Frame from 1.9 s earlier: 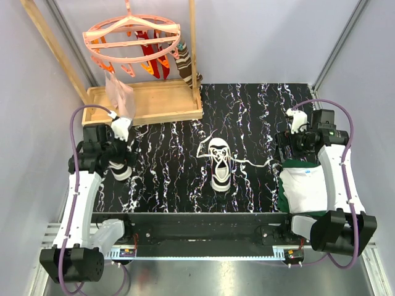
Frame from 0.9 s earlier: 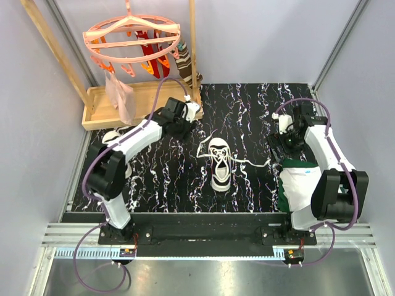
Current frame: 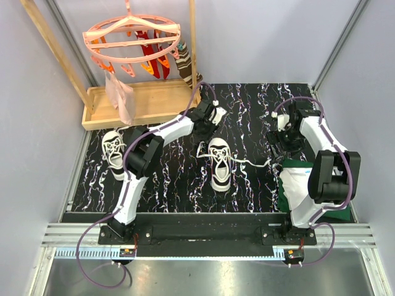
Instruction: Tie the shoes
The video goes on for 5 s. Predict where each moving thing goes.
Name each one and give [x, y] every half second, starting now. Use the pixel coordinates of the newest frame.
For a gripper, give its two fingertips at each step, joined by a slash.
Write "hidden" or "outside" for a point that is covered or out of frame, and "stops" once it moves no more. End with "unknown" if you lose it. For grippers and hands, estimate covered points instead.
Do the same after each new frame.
white shoelace: [225, 157] [226, 157] [225, 156] [223, 157] [221, 155] [217, 157] [212, 163] [212, 164] [211, 160] stops
robot's left gripper: [204, 136]/[209, 141] [204, 138]/[204, 138] [206, 127]/[206, 127] [205, 134]/[205, 134] [201, 143]/[201, 143] [197, 161]/[197, 161] [191, 182]/[191, 182] [192, 185]/[192, 185] [190, 140]/[190, 140] [186, 139]/[186, 139] [185, 142]/[185, 142]
robot's right gripper: [272, 159]/[290, 155] [270, 158]/[283, 155] [260, 162]/[275, 161] [265, 164]/[265, 164] [256, 140]/[256, 140] [214, 131]/[214, 131] [186, 161]/[186, 161] [181, 161]/[189, 154] [211, 131]/[223, 120] [207, 165]/[215, 151] [187, 188]/[189, 176]

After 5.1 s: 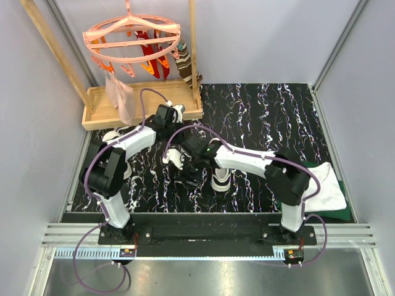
robot's left gripper: [185, 142]/[185, 142] [185, 143]/[185, 143] [186, 143]/[186, 143] [184, 138]/[184, 138] [188, 168]/[188, 168] [188, 159]/[192, 165] [211, 145]/[215, 148] [215, 142]/[215, 142] [217, 148]/[217, 148] [219, 151]/[220, 152] [220, 151]/[222, 153]
robot's right gripper: [187, 188]/[189, 177] [187, 187]/[189, 177] [189, 183]/[189, 183] [207, 155]/[207, 155] [230, 156]/[230, 156] [231, 161]/[231, 161] [231, 157]/[231, 157] [230, 157]/[230, 157] [229, 158]/[229, 158] stops

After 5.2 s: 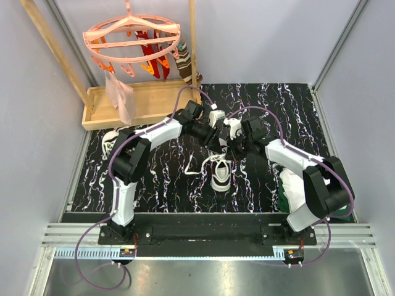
robot's left gripper: [220, 151]/[222, 153] [216, 143]/[219, 145] [214, 145]/[216, 147] [209, 139]/[211, 145] [213, 143]/[211, 151] [214, 145]/[213, 152] [215, 146]/[215, 149] [214, 147]/[214, 147] [204, 139]/[204, 139] [201, 143]/[201, 143] [201, 146]/[201, 146]
robot's right gripper: [226, 158]/[226, 158] [223, 153]/[223, 153] [222, 153]/[222, 153] [221, 153]/[221, 153] [220, 153]/[220, 153] [219, 153]/[219, 153] [219, 153]/[219, 153] [221, 154]/[225, 152] [217, 150]/[227, 141] [192, 173]/[198, 163] [190, 177]/[195, 166]

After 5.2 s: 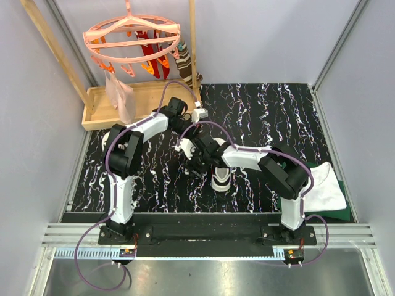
white shoelace: [212, 159] [214, 157] [219, 150] [217, 152] [215, 153] [213, 155] [211, 155] [209, 156] [211, 157] [215, 158] [216, 160]
robot's left gripper: [201, 146]/[201, 146] [203, 146]/[203, 146] [196, 132]/[196, 132] [173, 134]/[173, 134] [156, 137]/[156, 137] [147, 136]/[147, 136] [139, 145]/[139, 145] [134, 150]/[134, 150] [150, 161]/[150, 161] [156, 163]/[158, 166] [158, 155]/[163, 162]
robot's right gripper: [191, 175]/[195, 166] [195, 168]/[195, 168] [231, 135]/[231, 135] [258, 148]/[258, 148] [264, 151]/[264, 151] [260, 154]/[260, 154] [264, 157]/[264, 157] [263, 162]/[263, 162] [257, 164]/[257, 164] [251, 159]/[259, 155] [254, 155]/[262, 151]

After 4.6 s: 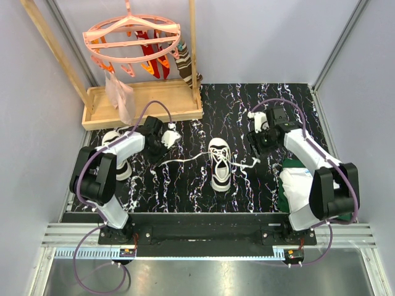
robot's left gripper: [156, 161]/[159, 165] [159, 154]/[165, 160] [163, 150]/[169, 157] [158, 137]/[165, 145] [168, 126]/[174, 136] [192, 143]/[196, 153] [198, 149]/[200, 154] [202, 152]/[203, 155] [204, 152]/[204, 152] [210, 146]/[210, 146] [212, 146]/[212, 146]
robot's right gripper: [251, 155]/[261, 151] [253, 157]/[261, 154] [253, 159]/[257, 158] [271, 151]/[273, 150] [258, 128]/[278, 122] [248, 129]/[264, 119] [248, 151]/[261, 141] [248, 154]/[261, 145] [249, 158]/[261, 150] [249, 163]/[259, 157] [251, 165]/[260, 159]

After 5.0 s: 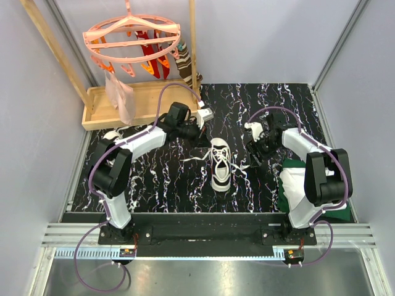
robot's left gripper: [212, 146]/[212, 146] [212, 146]/[212, 146] [212, 145]/[212, 145] [212, 146]/[212, 146] [211, 147]/[211, 147] [212, 149]/[212, 149] [211, 153]/[211, 153] [211, 154]/[211, 154] [209, 151]/[209, 151] stops
robot's right gripper: [251, 165]/[260, 159] [249, 163]/[259, 161] [248, 165]/[257, 164] [252, 161]/[252, 161] [248, 149]/[248, 149] [223, 130]/[223, 130] [201, 143]/[201, 143] [199, 142]/[206, 139] [212, 142]/[219, 139] [212, 153]/[217, 150] [210, 154]/[213, 153]

